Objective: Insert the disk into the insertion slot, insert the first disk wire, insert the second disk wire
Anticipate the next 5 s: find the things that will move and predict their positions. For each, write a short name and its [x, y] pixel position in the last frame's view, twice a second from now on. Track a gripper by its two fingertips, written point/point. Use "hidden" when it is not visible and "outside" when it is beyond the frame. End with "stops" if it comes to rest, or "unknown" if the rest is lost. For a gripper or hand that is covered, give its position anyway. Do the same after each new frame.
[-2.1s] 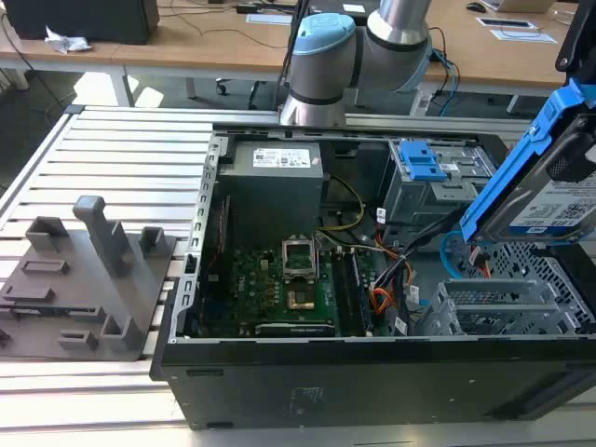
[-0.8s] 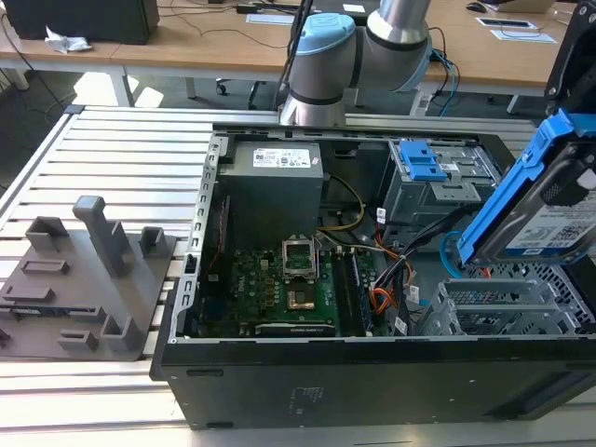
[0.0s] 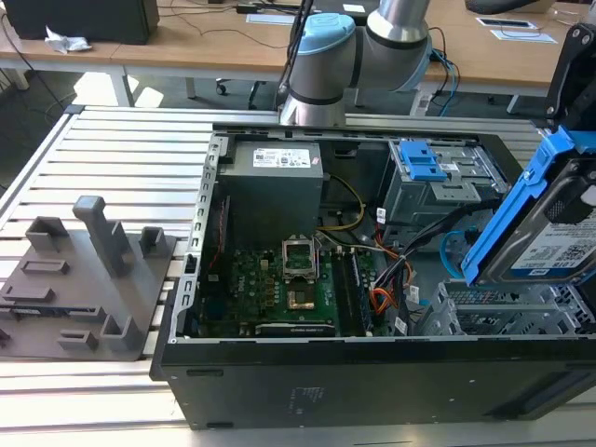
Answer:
hard disk in blue caddy: [571, 212] [567, 216] [564, 221] [562, 224] [559, 227] [555, 231] [552, 234] [550, 237] [547, 239] [545, 241] [542, 243]
gripper: [541, 188]/[560, 214] [537, 193]/[555, 220] [535, 196]/[553, 222] [533, 200]/[551, 226] [531, 203]/[548, 229] [528, 207]/[545, 233] [525, 211]/[542, 237] [523, 215]/[539, 240] [521, 215]/[537, 240] [518, 218]/[533, 243] [515, 220]/[529, 245]

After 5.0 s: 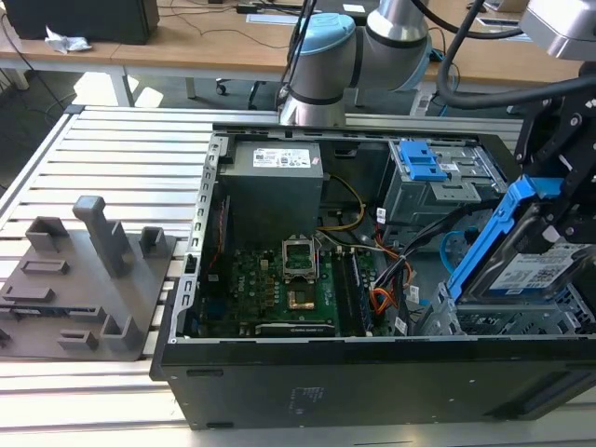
hard disk in blue caddy: [542, 243] [538, 246] [535, 249] [533, 251] [533, 251] [526, 260] [490, 301] [482, 309] stops
gripper: [515, 220]/[529, 245] [511, 225]/[526, 250] [508, 230]/[522, 255] [505, 234]/[519, 258] [505, 235]/[518, 259] [504, 235]/[518, 260] [503, 232]/[520, 263] [503, 232]/[520, 262] [510, 247]/[511, 248] [510, 247]/[511, 248] [518, 244]/[519, 244]

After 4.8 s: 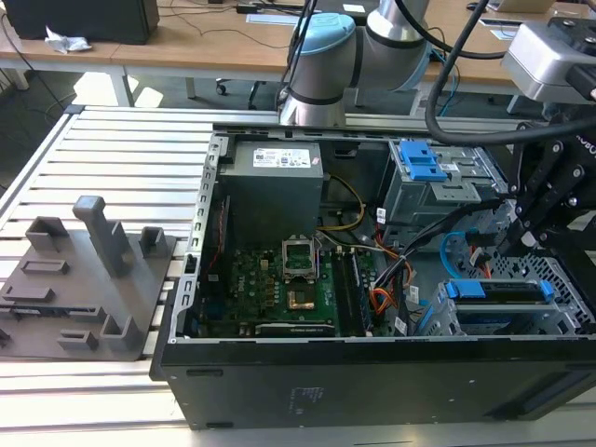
gripper: [513, 246]/[514, 247] [522, 246]/[523, 246] [519, 254]/[520, 254] [516, 262]/[516, 263] [512, 269]/[512, 270] [511, 270]/[512, 270] [511, 270]/[512, 270] [518, 270]/[518, 270] [525, 267]/[526, 268] [525, 254]/[525, 254] [509, 228]/[509, 229]

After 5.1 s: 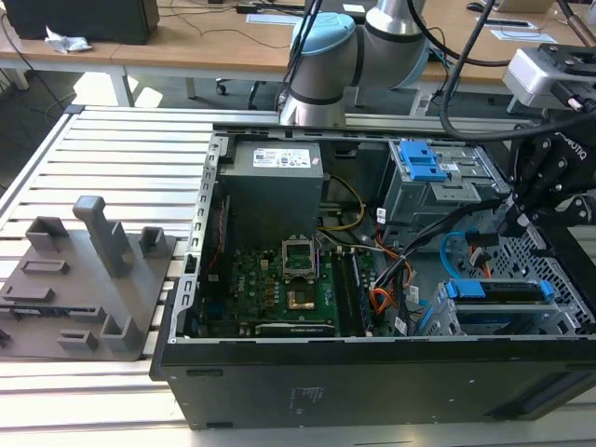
gripper: [508, 228]/[509, 229] [507, 227]/[509, 230] [501, 220]/[510, 235] [490, 212]/[498, 226] [485, 217]/[492, 231] [486, 223]/[494, 237] [485, 229]/[493, 242] [485, 229]/[493, 242] [487, 233]/[490, 238] [488, 233]/[490, 238] [502, 233]/[504, 238]

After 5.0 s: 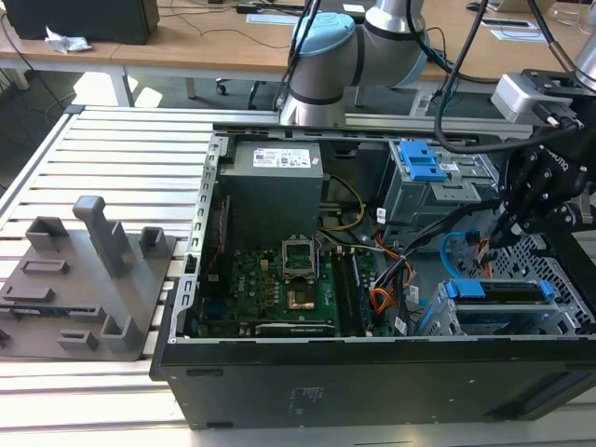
red-orange disk power wire with black connector: [488, 254] [491, 259] [495, 263] [498, 267] [500, 269] stops
gripper: [502, 233]/[504, 238] [506, 240]/[509, 245] [513, 252]/[516, 257] [520, 263]/[523, 268] [521, 269]/[524, 274] [522, 271]/[525, 276] [523, 273]/[526, 278] [524, 274]/[527, 279] [523, 277]/[526, 282] stops

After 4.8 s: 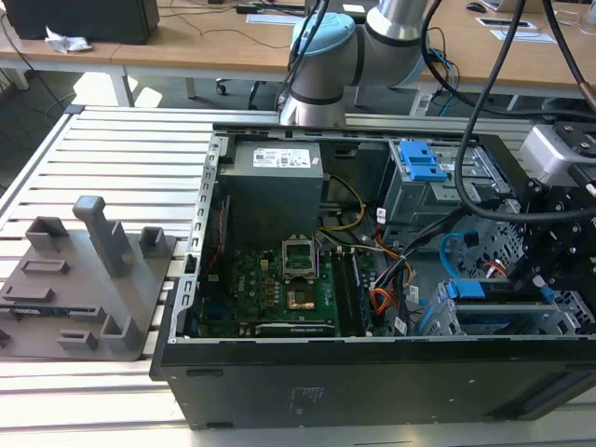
gripper: [521, 276]/[526, 285] [526, 268]/[533, 279] [531, 261]/[536, 269] [524, 263]/[524, 264] [511, 264]/[511, 264] [510, 263]/[510, 264] [509, 263]/[510, 264] [509, 263]/[510, 264] [509, 263]/[509, 264] [507, 260]/[512, 268] [497, 243]/[506, 258]

